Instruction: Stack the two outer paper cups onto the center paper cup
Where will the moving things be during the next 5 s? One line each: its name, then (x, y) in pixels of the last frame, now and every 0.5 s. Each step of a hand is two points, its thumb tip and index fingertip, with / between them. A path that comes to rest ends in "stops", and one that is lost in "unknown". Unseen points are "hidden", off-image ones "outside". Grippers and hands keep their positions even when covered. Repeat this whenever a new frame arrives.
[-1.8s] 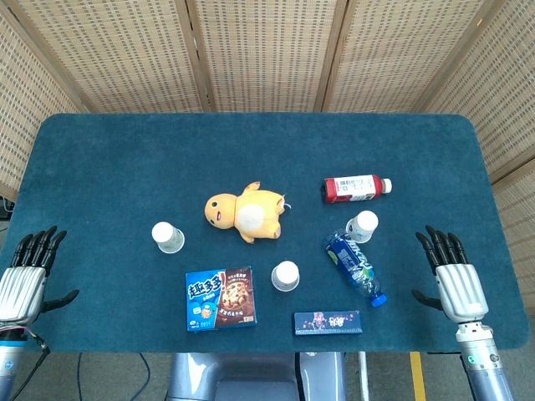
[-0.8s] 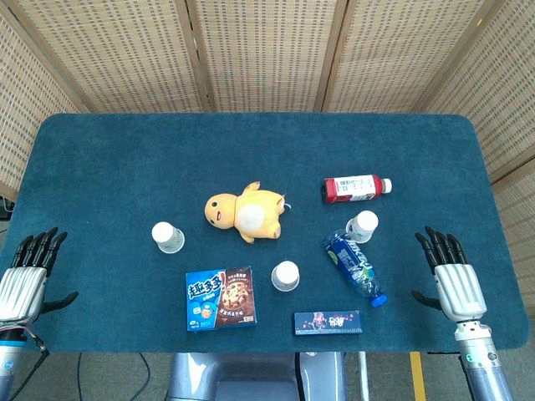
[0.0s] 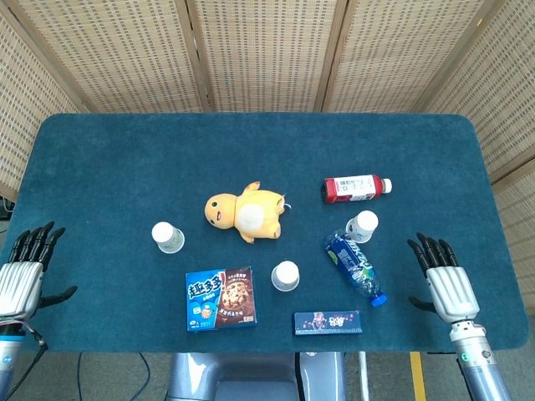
white paper cup: (168, 237) (168, 237) (168, 237) (168, 237) (168, 237) (168, 237) (174, 234) (206, 235) (257, 254) (283, 268) (285, 273)
left robot hand: (77, 287)/(64, 228) (98, 256)/(99, 213) (125, 243)/(132, 205) (145, 244)/(155, 208) (156, 247)/(166, 216) (162, 248)/(170, 222) (166, 246)/(175, 220) (192, 250)/(204, 219) (243, 267)/(258, 239) (270, 281)/(287, 255) (276, 284)/(291, 259)
right robot hand: (409, 297)/(408, 241) (409, 297)/(409, 240) (409, 295)/(410, 238) (412, 294)/(414, 235) (415, 291)/(420, 233) (417, 290)/(424, 231) (417, 290)/(425, 231) (416, 289)/(424, 231) (423, 285)/(434, 228) (429, 281)/(443, 224) (432, 281)/(447, 222)

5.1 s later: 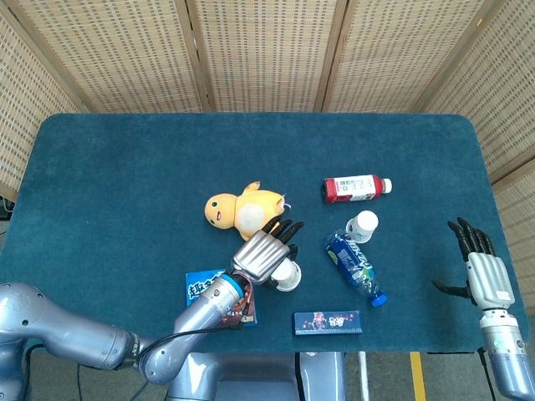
white paper cup: (362, 227) (362, 227) (362, 227) (362, 227) (362, 227) (362, 227) (362, 227) (362, 227) (358, 221) (322, 230) (300, 258)
left robot hand: (277, 285)/(292, 259) (251, 271)/(274, 230) (170, 259)/(178, 214) (100, 280)/(97, 232) (91, 287)/(85, 238) stops
right robot hand: (432, 281)/(448, 222) (432, 281)/(447, 223) (422, 283)/(435, 224) (402, 276)/(407, 219) (358, 256)/(347, 209) (352, 237)/(352, 201) (367, 235)/(365, 200) (367, 236)/(365, 207) (364, 231)/(362, 204) (337, 241)/(327, 212) (310, 270)/(302, 241)

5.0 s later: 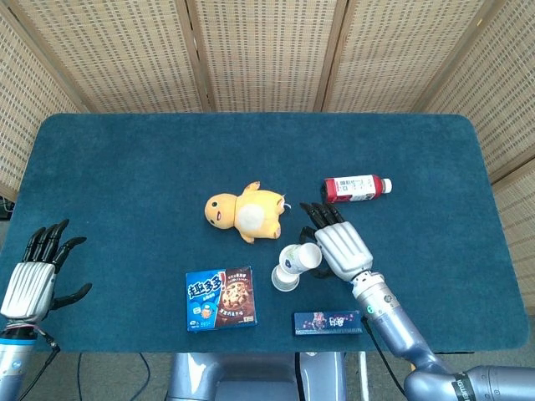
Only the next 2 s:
white paper cup: (300, 258) (295, 265) (291, 271) (286, 274) (286, 274)
right robot hand: (310, 270)/(302, 241) (306, 278)/(297, 249) (301, 282)/(292, 254) (300, 286)/(283, 248) (324, 280)/(306, 223)

